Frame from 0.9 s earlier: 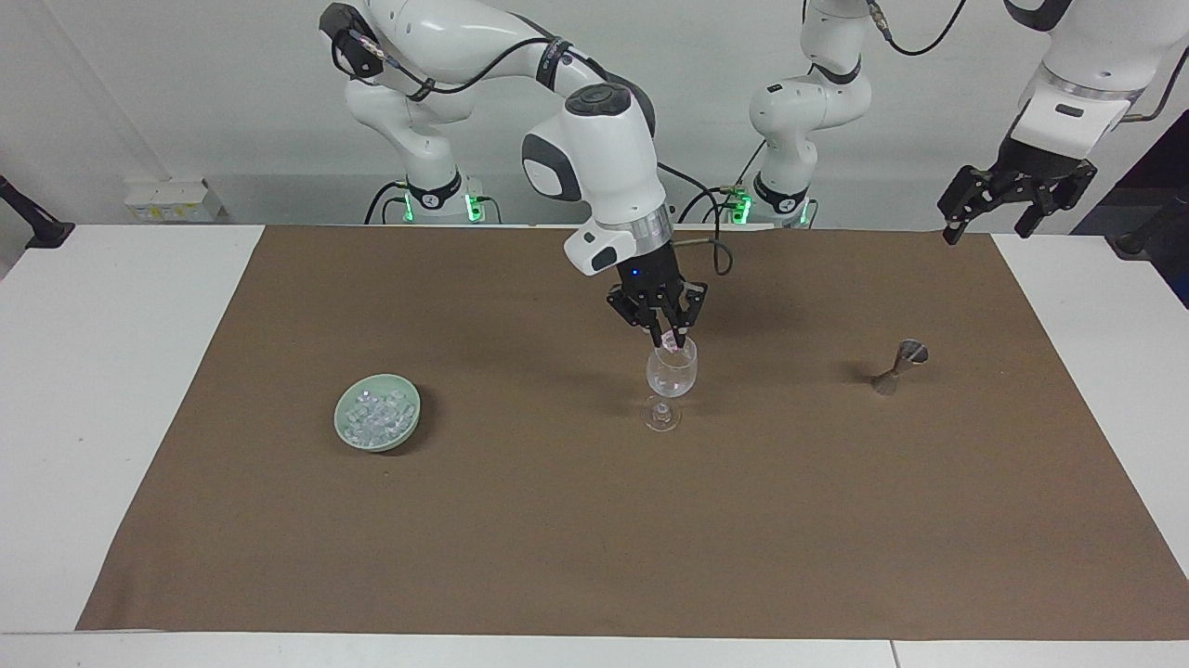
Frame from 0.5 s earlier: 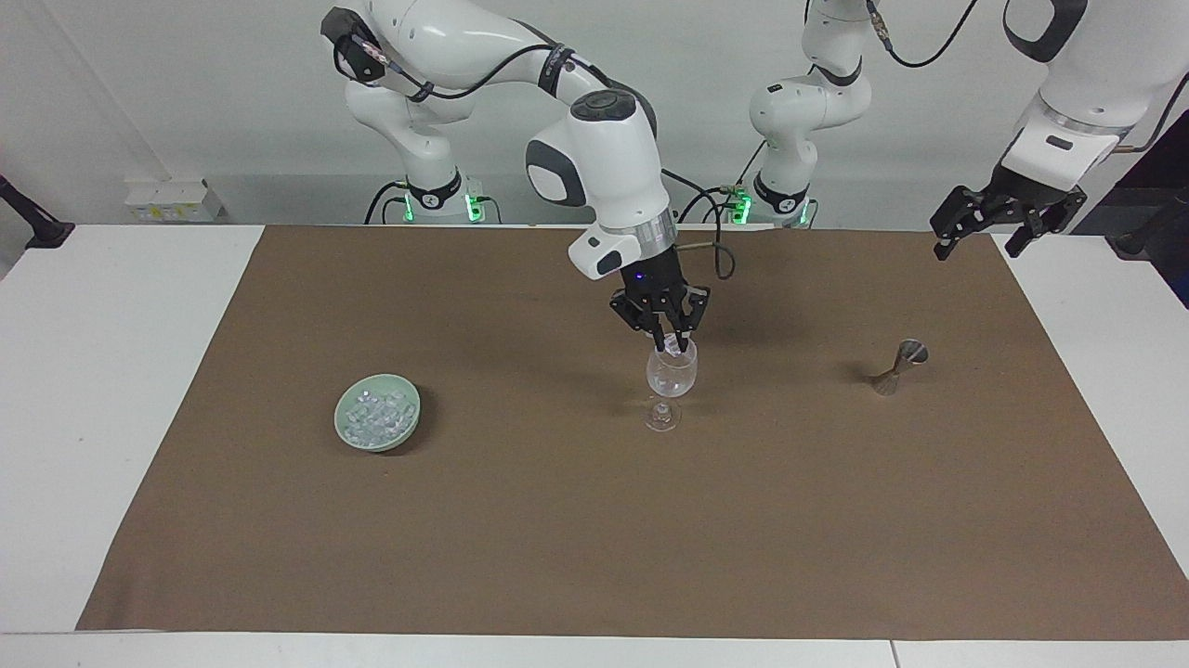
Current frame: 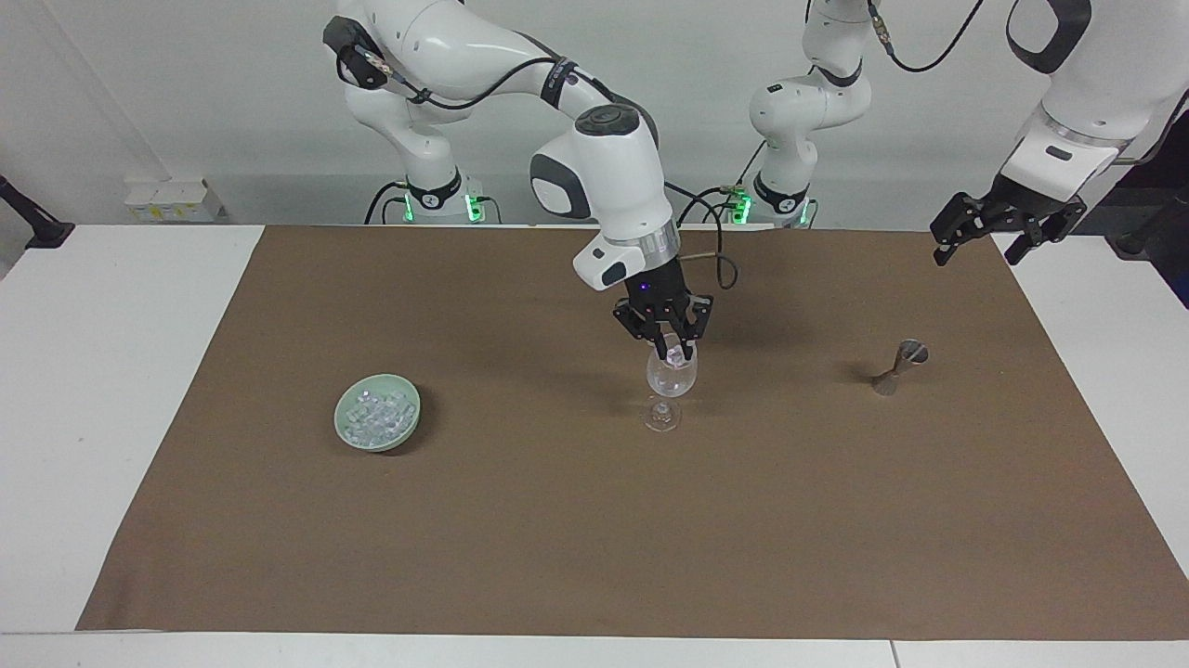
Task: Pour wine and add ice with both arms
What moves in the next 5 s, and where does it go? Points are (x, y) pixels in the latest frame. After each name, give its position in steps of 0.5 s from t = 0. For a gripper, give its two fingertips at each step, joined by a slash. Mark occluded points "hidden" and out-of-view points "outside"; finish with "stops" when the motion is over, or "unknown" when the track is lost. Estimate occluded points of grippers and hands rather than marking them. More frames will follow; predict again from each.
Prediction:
clear ice cube: (674, 354) (672, 375) stops
robot's right gripper: (665, 357)/(687, 357) (660, 336)/(718, 335) (606, 311)/(668, 316) (484, 327)/(546, 340) (383, 285)/(446, 300) (300, 236)/(365, 249) (256, 215)/(321, 224) (252, 222)/(315, 231) (258, 210)/(322, 218) stops

